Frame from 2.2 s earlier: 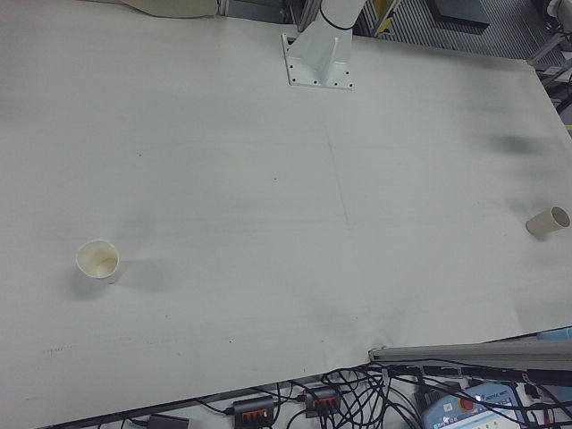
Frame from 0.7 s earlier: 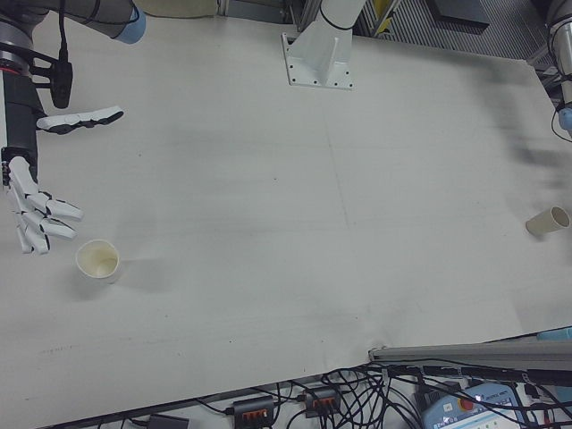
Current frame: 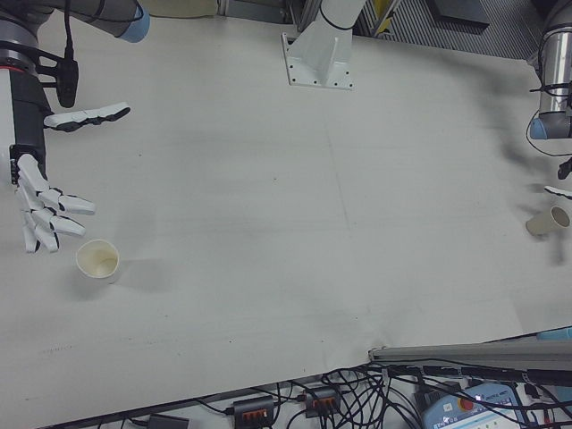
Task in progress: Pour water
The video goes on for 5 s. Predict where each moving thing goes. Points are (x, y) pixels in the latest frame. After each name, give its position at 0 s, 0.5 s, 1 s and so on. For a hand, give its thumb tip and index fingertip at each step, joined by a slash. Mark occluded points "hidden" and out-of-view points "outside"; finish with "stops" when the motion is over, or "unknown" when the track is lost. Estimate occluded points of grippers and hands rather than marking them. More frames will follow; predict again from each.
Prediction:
left robot hand: (130, 108)/(95, 210) (129, 106)/(92, 212) (127, 106)/(88, 212) (125, 106)/(84, 212) (123, 105)/(79, 213) (118, 105)/(70, 215) (109, 113)/(58, 223) (83, 149)/(37, 250) (58, 185)/(15, 277) (69, 203)/(29, 288) (90, 215)/(55, 291)
right robot hand: (544, 188)/(570, 234) (540, 191)/(570, 237) (537, 193)/(570, 237) (534, 194)/(569, 236) (532, 196)/(566, 236) (531, 201)/(558, 233) (531, 205)/(552, 231) (532, 208)/(552, 231) stops

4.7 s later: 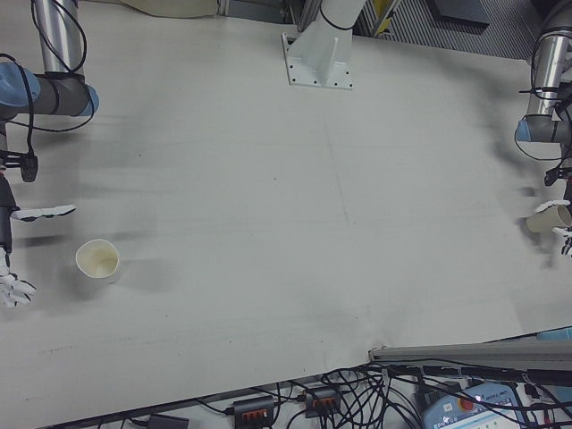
white paper cup: (99, 261) (104, 261) (108, 262) (113, 259) (125, 239) (136, 218) (159, 195) (217, 164) (256, 142) hidden hidden
beige paper cup: (549, 218) (549, 217) (549, 216) (546, 214) (515, 211) (483, 209) (447, 202) (393, 182) (353, 170) (342, 178) (332, 185)
left robot hand: (75, 208)/(36, 290) (99, 219)/(66, 291) (123, 229)/(96, 291) (144, 236)/(123, 289) (148, 215)/(131, 266) (151, 195)/(140, 243) (166, 172)/(163, 219) (218, 144)/(236, 191) (263, 129)/(294, 173) (296, 142)/(323, 177) (328, 155)/(352, 182)
right robot hand: (534, 211)/(552, 229) (535, 210)/(553, 227) (536, 209)/(553, 226) (534, 208)/(549, 224) (503, 203)/(516, 221) (473, 198)/(484, 218) (436, 189)/(444, 210) (380, 169)/(386, 189) (340, 158)/(343, 177) (331, 165)/(333, 187) (322, 173)/(323, 197)

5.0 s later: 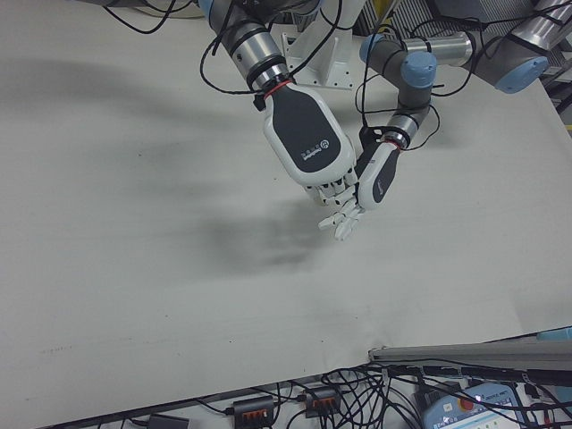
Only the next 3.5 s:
white paper cup: hidden hidden hidden (190, 100) hidden hidden (8, 253) (28, 254)
beige paper cup: (331, 186) (360, 193) (390, 200) (422, 207) (477, 215) (503, 216) (514, 214) (523, 210)
left robot hand: (331, 156)/(355, 182) (277, 127)/(304, 163) (224, 97)/(254, 144) (177, 72)/(209, 128) outside outside (29, 241)/(0, 277) (44, 219)/(2, 276)
right robot hand: (322, 173)/(323, 198) (349, 181)/(353, 204) (377, 188)/(383, 211) (408, 195)/(417, 217) (464, 204)/(476, 225) (490, 206)/(503, 227) (501, 205)/(515, 224) (510, 202)/(524, 220)

